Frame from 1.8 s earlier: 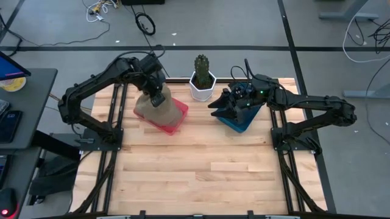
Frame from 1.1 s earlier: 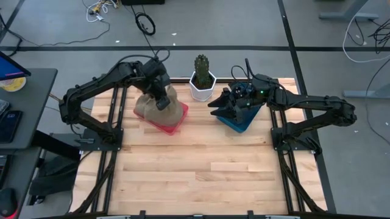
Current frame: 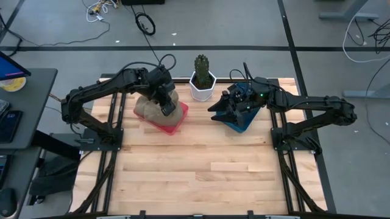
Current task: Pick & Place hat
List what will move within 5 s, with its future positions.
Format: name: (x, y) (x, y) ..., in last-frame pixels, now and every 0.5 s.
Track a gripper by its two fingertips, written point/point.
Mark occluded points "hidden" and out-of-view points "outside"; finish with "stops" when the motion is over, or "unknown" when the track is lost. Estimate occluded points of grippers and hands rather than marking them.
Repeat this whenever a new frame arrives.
robot's left gripper: (172, 104)/(172, 105) (174, 107)/(175, 108) (169, 104)/(170, 104) (157, 103)/(158, 103) (156, 102)/(157, 103) (159, 99)/(164, 104) (155, 94)/(163, 103) (169, 101)/(174, 111) (176, 120)/(177, 124) (176, 121)/(176, 122) (171, 122)/(171, 123)
robot's right gripper: (212, 118)/(208, 111) (212, 119)/(208, 111) (212, 119)/(208, 111) (212, 119)/(208, 111) (211, 117)/(208, 109) (211, 118)/(209, 111) (222, 115)/(222, 106) (236, 115)/(237, 108) (241, 117)/(241, 117) (244, 120)/(244, 120) (244, 120)/(244, 120)

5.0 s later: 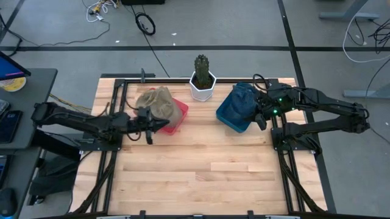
robot's left gripper: (171, 122)/(171, 123) (152, 115)/(152, 115) (142, 113)/(142, 113) (147, 117)/(147, 117) (149, 117)/(149, 117) stops
robot's right gripper: (244, 120)/(244, 120) (244, 119)/(244, 119) (244, 119)/(244, 119) (244, 119)/(244, 119) (244, 120)/(244, 120) (244, 120)/(244, 120) (252, 114)/(252, 114) (267, 111)/(266, 111) (288, 120)/(288, 120) (273, 125)/(273, 125) (265, 130)/(265, 130)

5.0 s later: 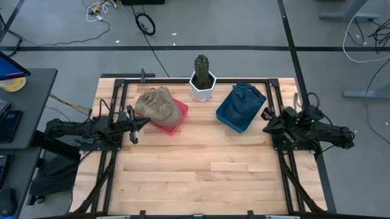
robot's right gripper: (265, 130)/(265, 130) (254, 127)/(254, 126) (246, 131)/(246, 131) stops

